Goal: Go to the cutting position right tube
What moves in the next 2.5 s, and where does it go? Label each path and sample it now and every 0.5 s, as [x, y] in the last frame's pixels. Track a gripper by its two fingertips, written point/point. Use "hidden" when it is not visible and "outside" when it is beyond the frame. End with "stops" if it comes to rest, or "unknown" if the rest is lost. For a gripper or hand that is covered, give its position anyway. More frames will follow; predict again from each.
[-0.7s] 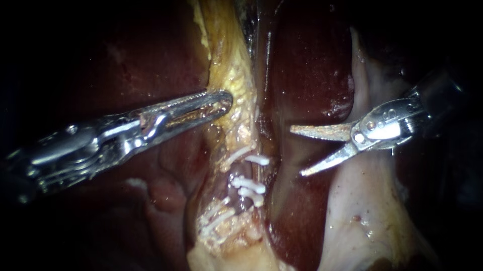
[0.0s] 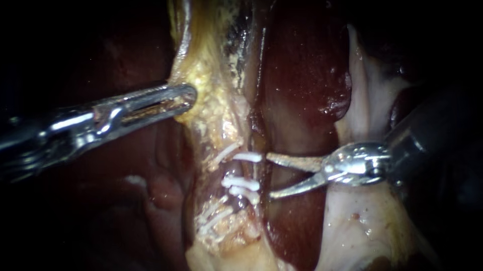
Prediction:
yellowish gallbladder tissue: [211, 75] [187, 75] [182, 76] stops
left gripper: [195, 92]/[194, 100] [146, 89]/[146, 97] stops
right gripper: [266, 157]/[269, 196] [247, 171]/[251, 202] [235, 164]/[235, 193] [217, 168]/[216, 197] [207, 170]/[207, 198] [205, 169]/[203, 196]

